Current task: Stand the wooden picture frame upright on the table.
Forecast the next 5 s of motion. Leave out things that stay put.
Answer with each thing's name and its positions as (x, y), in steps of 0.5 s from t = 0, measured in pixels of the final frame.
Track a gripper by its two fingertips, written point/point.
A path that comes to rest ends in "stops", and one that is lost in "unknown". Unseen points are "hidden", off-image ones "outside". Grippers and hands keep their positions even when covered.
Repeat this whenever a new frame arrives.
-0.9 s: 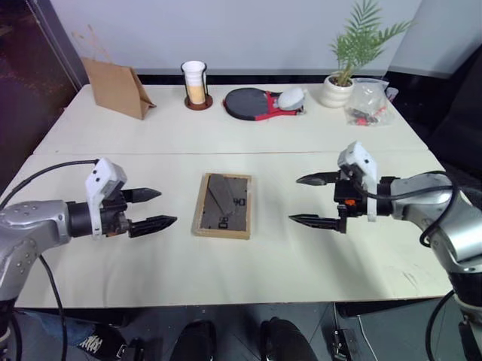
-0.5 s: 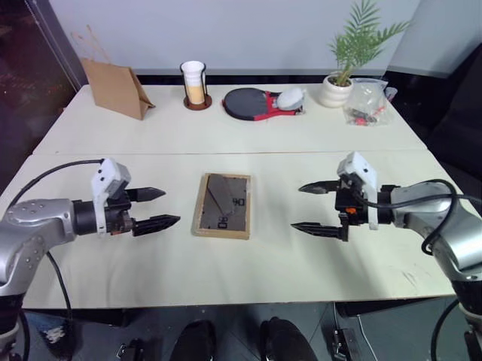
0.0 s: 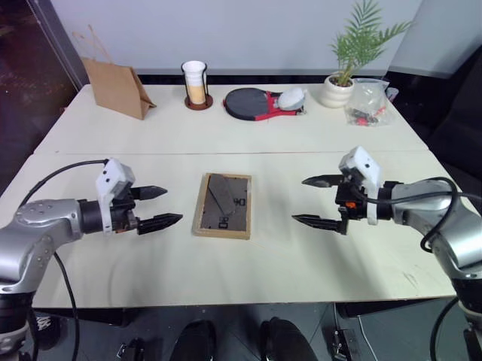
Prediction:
wooden picture frame: (224, 205) (224, 205) (223, 210) (222, 214) (220, 216) (217, 215) (213, 214) (213, 197) (216, 190) (219, 197) (220, 198)
left gripper: (168, 191)/(183, 216) (172, 194)/(177, 202) (180, 205)/(183, 211) (187, 217)/(190, 220) (185, 219)/(190, 223) (194, 226)/(199, 227) (203, 234)/(208, 231) (205, 221)/(210, 217) (208, 216)/(212, 211) (210, 223)/(214, 219) (210, 225)/(215, 220)
right gripper: (301, 182)/(291, 217) (291, 183)/(288, 190) (274, 196)/(272, 201) (257, 208)/(256, 212) (256, 213)/(255, 216) (249, 217)/(248, 219) (242, 220)/(241, 223) (259, 189)/(257, 194) (252, 156)/(246, 175) (224, 152)/(217, 184) (217, 153)/(210, 189)

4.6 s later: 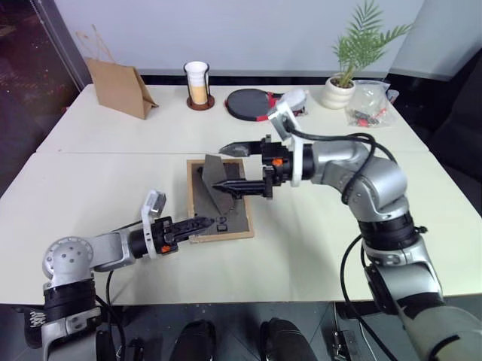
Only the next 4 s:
wooden picture frame: (219, 199) (220, 198) (221, 197) (222, 200) (223, 199) (228, 191) (226, 188) (233, 173) (231, 180)
left gripper: (210, 225)/(215, 220) (210, 224)/(215, 220) (210, 224)/(215, 220) (211, 227)/(216, 222) (212, 227)/(217, 223) (215, 221)/(219, 215) (199, 214)/(204, 205) (155, 193)/(172, 214) (164, 187)/(182, 209)
right gripper: (218, 151)/(212, 186) (217, 153)/(209, 190) (216, 155)/(207, 194) (232, 147)/(227, 186) (258, 139)/(261, 173) (232, 156)/(238, 179) (233, 166)/(236, 174) (240, 191)/(236, 201) (237, 199)/(233, 209)

